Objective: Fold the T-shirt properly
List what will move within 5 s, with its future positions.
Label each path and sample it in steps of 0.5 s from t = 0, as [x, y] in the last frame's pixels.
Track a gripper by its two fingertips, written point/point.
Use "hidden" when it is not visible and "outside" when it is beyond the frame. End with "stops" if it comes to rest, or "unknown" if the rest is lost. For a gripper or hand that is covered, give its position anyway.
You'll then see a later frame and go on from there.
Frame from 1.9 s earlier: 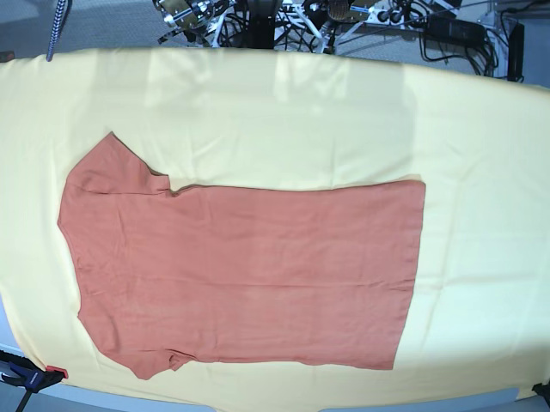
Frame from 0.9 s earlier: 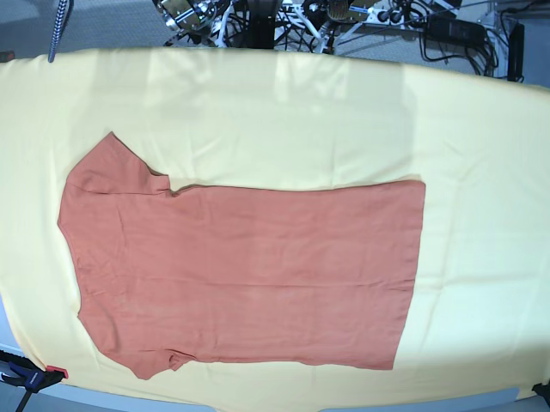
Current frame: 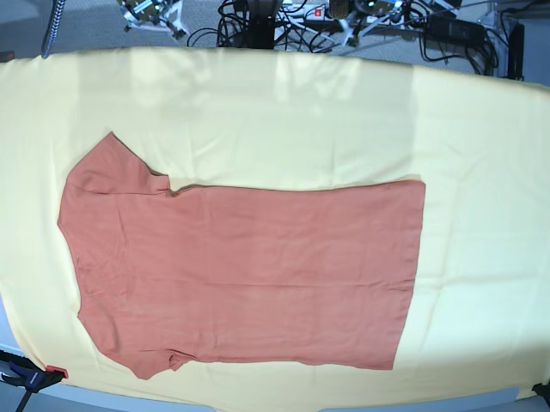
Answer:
salmon-red T-shirt: [234, 268] [234, 268] [234, 268] [234, 268] [234, 268] [234, 268] [234, 268] [234, 268] [233, 269] [232, 270] [223, 276]
robot's left gripper: [336, 13]/[336, 13] outside outside [412, 28]/[412, 28] [437, 99]/[436, 99] [458, 154]/[445, 134] [450, 194]/[439, 164] [425, 213]/[419, 182] [399, 226]/[394, 208] [399, 226]/[394, 210] [410, 247]/[409, 245]
robot's right gripper: [171, 10]/[171, 10] outside outside [104, 2]/[103, 3] [72, 93]/[71, 94] [127, 130]/[114, 140] [133, 122]/[108, 143] [146, 115]/[119, 135] [139, 121]/[115, 139] [130, 149]/[109, 164] [101, 155]/[99, 157]

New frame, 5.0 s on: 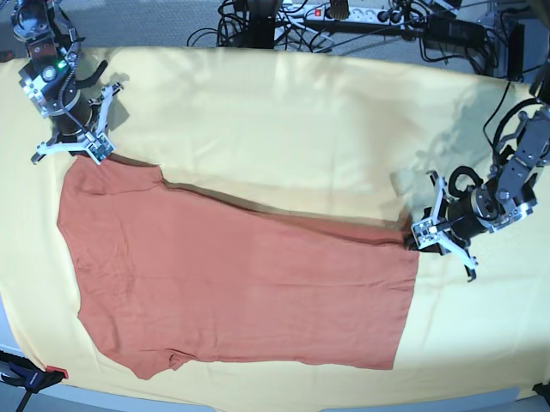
salmon-red T-shirt: [223, 276] [226, 236] [231, 215] [236, 193] [241, 177] [242, 189] [243, 202] stops
robot's left gripper: [410, 247]/[409, 245] [421, 199]/[420, 196] [428, 116]/[428, 113] [433, 90]/[432, 87] [435, 92]/[435, 90] [418, 147]/[418, 144] [418, 187]/[417, 185] [416, 188]/[415, 185] [433, 217]/[418, 186] [437, 157]/[436, 123] [436, 158]/[433, 124]
robot's right gripper: [101, 155]/[99, 157] [99, 108]/[97, 110] [102, 65]/[100, 67] [95, 51]/[94, 53] [99, 84]/[97, 86] [106, 131]/[104, 133] [99, 168]/[98, 170] [97, 177]/[95, 179] [90, 182]/[66, 197] [109, 122]/[92, 144] [97, 116]/[81, 137]

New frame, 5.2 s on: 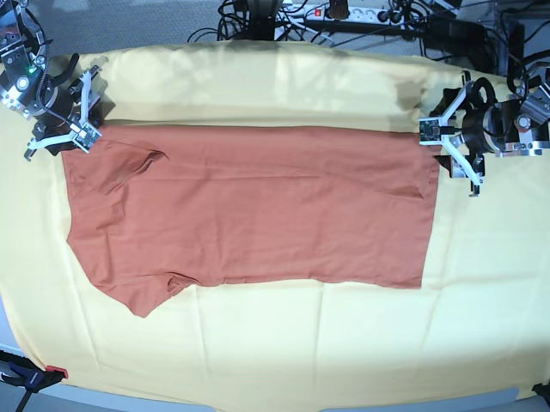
salmon-red T-shirt: [243, 205] [243, 204] [243, 203] [243, 203] [243, 203] [243, 203] [242, 203] [242, 204] [241, 203] [239, 195] [242, 183]
robot's left gripper: [435, 158]/[433, 123] [438, 165]/[434, 131] [438, 165]/[434, 131] [439, 165]/[436, 132] [425, 164]/[423, 131] [427, 163]/[426, 140] [436, 176]/[435, 153] [428, 155]/[428, 138] [433, 160]/[433, 157] [439, 141]/[439, 139] [444, 125]/[444, 122]
robot's right gripper: [95, 115]/[79, 135] [73, 115]/[57, 135] [74, 127]/[66, 136] [77, 121]/[61, 140] [76, 124]/[59, 142] [76, 124]/[59, 142] [75, 124]/[59, 142] [75, 125]/[58, 143] [65, 134]/[63, 136] [59, 108]/[57, 110] [58, 98]/[56, 101]

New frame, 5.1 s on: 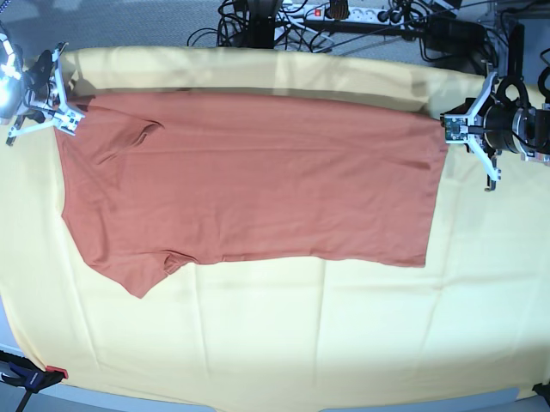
salmon-red T-shirt: [242, 180] [245, 167] [247, 154] [248, 147] [247, 144] stops
robot's left gripper: [445, 123]/[445, 120] [448, 99]/[448, 96] [455, 89]/[455, 87] [456, 95]/[457, 77] [462, 121]/[463, 92] [480, 225]/[468, 202] [465, 231]/[451, 228] [416, 221]/[404, 217] [409, 215]/[408, 215] stops
robot's right gripper: [61, 94]/[59, 96] [54, 80]/[53, 82] [59, 67]/[58, 70] [59, 43]/[53, 59] [73, 64]/[66, 89] [18, 201]/[0, 222] outside outside [45, 200]/[25, 210] [61, 246]/[38, 245] [79, 245]/[62, 237]

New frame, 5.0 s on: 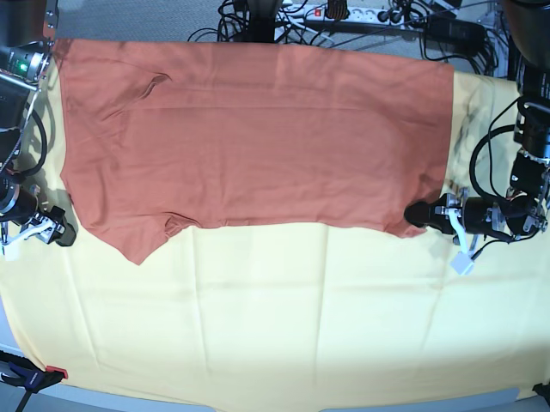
salmon-red T-shirt: [247, 141] [247, 141] [250, 161] [252, 182] [251, 192] [251, 188] [252, 187] [253, 192] [253, 190] [252, 184] [240, 173]
robot's left gripper: [408, 217]/[407, 217] [408, 217]/[407, 217] [409, 224]/[409, 224] [423, 273]/[422, 273] [407, 273]/[406, 273] [399, 257]/[398, 257] [418, 260]/[417, 259] [439, 277]/[438, 276] [437, 263]/[437, 263] [436, 251]/[435, 251] [417, 247]/[416, 246]
robot's right gripper: [79, 245]/[62, 237] [115, 230]/[101, 225] [103, 239]/[102, 238] [89, 277]/[88, 277] [89, 277]/[87, 276] [98, 265]/[96, 265] [86, 261]/[84, 261] [90, 264]/[88, 264] [85, 273]/[83, 273] [86, 266]/[83, 266] [87, 257]/[85, 257]

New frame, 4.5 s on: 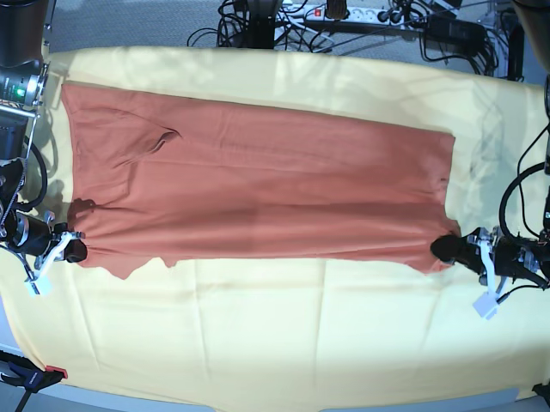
salmon-red T-shirt: [252, 184] [240, 173] [233, 164] [232, 159] [230, 158] [231, 158] [232, 156] [234, 154] stops
robot's left gripper: [436, 251]/[435, 251] [417, 247]/[416, 246] [427, 181]/[427, 180] [423, 146]/[422, 145] [422, 158]/[413, 140] stops
robot's right gripper: [86, 266]/[83, 266] [87, 257]/[85, 257] [91, 247]/[89, 247] [92, 243]/[90, 243] [100, 276]/[81, 276] [141, 248]/[121, 250] [144, 246]/[143, 246] [135, 274]/[135, 275] [120, 210]/[120, 211] [101, 182]/[101, 183] [101, 161]/[101, 162]

